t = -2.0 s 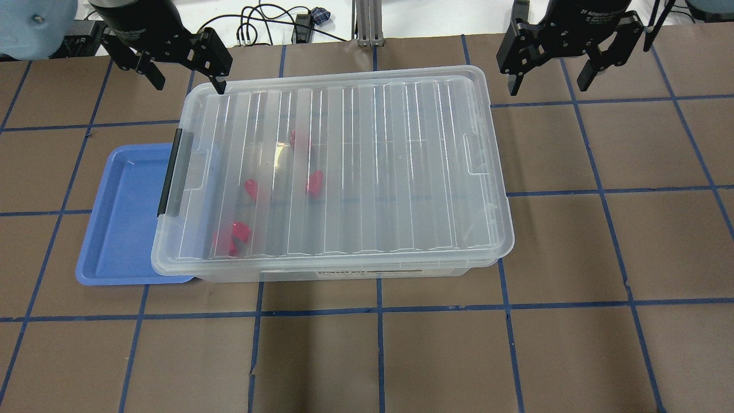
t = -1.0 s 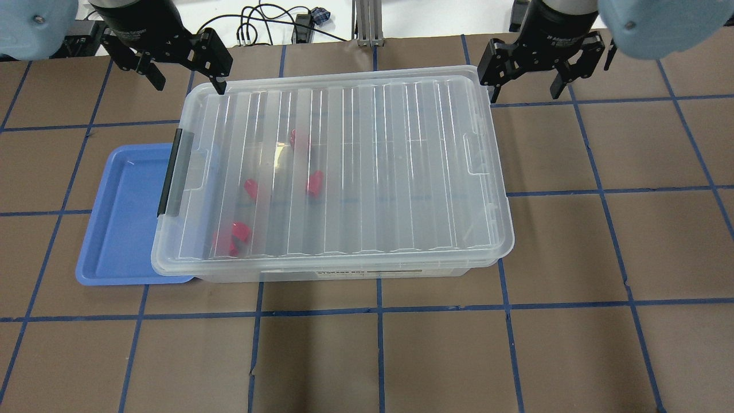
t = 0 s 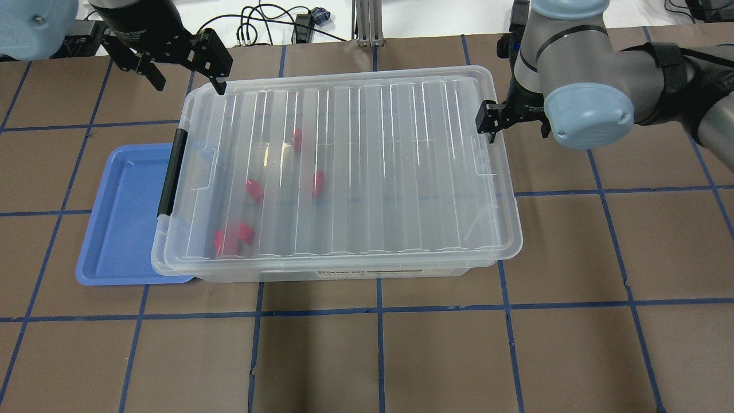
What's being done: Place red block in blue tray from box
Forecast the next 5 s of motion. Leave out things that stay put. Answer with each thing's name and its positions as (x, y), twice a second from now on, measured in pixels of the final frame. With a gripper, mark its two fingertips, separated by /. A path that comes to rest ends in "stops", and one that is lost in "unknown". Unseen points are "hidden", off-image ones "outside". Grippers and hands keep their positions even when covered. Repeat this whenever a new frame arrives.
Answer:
clear plastic lid: (342, 165) (388, 164) (413, 165) (438, 165) stops
robot's left gripper: (166, 87)/(222, 91) (166, 87)/(222, 91) (167, 91)/(222, 95) (168, 93)/(223, 96) (184, 106)/(237, 108) (217, 125)/(263, 123) (215, 137)/(259, 130) (226, 156)/(267, 146) (235, 174)/(274, 164) (237, 182)/(275, 172) (230, 193)/(268, 184)
robot's right gripper: (496, 137)/(545, 132) (539, 137)/(590, 131) (573, 139)/(628, 137) (594, 145)/(650, 145) (596, 138)/(654, 138) (542, 89)/(601, 85) (505, 96)/(566, 105) (504, 100)/(565, 109) (510, 100)/(571, 108) stops

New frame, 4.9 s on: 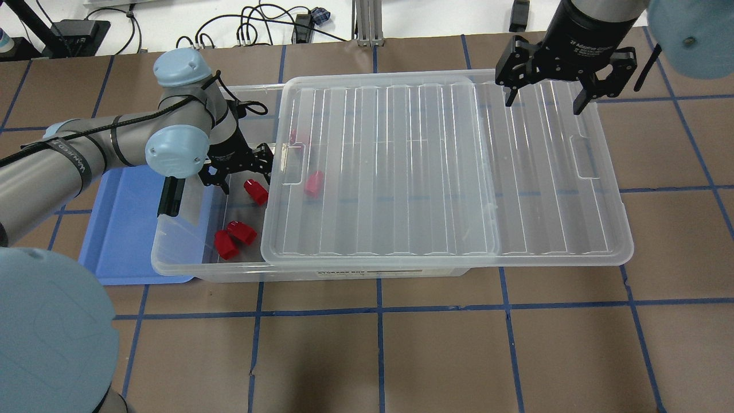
clear plastic lid: (444, 164) (444, 164) (444, 164) (444, 164) (444, 164) (444, 164) (444, 164) (444, 164) (444, 164) (434, 164) (408, 164)
red block: (255, 190) (255, 190) (251, 190) (240, 167) (221, 126) (192, 142) (162, 161) (135, 180) (144, 189) stops
robot's left gripper: (230, 191)/(268, 182) (232, 199)/(269, 191) (247, 199)/(264, 195) (238, 176)/(252, 172) (218, 133)/(235, 130) (153, 124)/(168, 124) (121, 146)/(133, 148) (132, 184)/(144, 186) (124, 181)/(154, 182) (130, 125)/(177, 126) (160, 103)/(218, 103)
robot's right gripper: (511, 101)/(573, 109) (513, 100)/(575, 107) (514, 100)/(576, 107) (514, 100)/(576, 107) (515, 100)/(577, 107) (529, 95)/(591, 101) (598, 95)/(660, 94) (654, 137)/(713, 133) (645, 162)/(699, 159) (617, 164)/(668, 160) (564, 153)/(612, 149)

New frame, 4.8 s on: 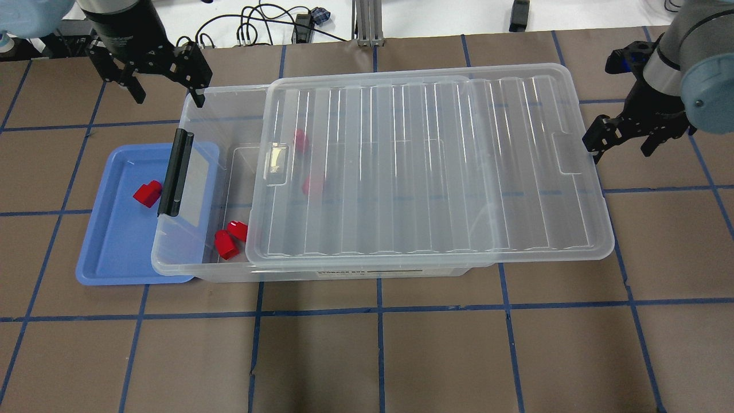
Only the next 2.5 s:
clear plastic lid: (425, 164) (388, 165) (351, 165) (339, 165) stops
robot's left gripper: (145, 102)/(199, 105) (162, 111)/(221, 111) (151, 112)/(210, 113) stops
robot's right gripper: (593, 159)/(642, 152) (530, 149)/(578, 148) (508, 143)/(557, 140) (524, 108)/(581, 102) (492, 102)/(555, 100) (489, 103)/(552, 103)

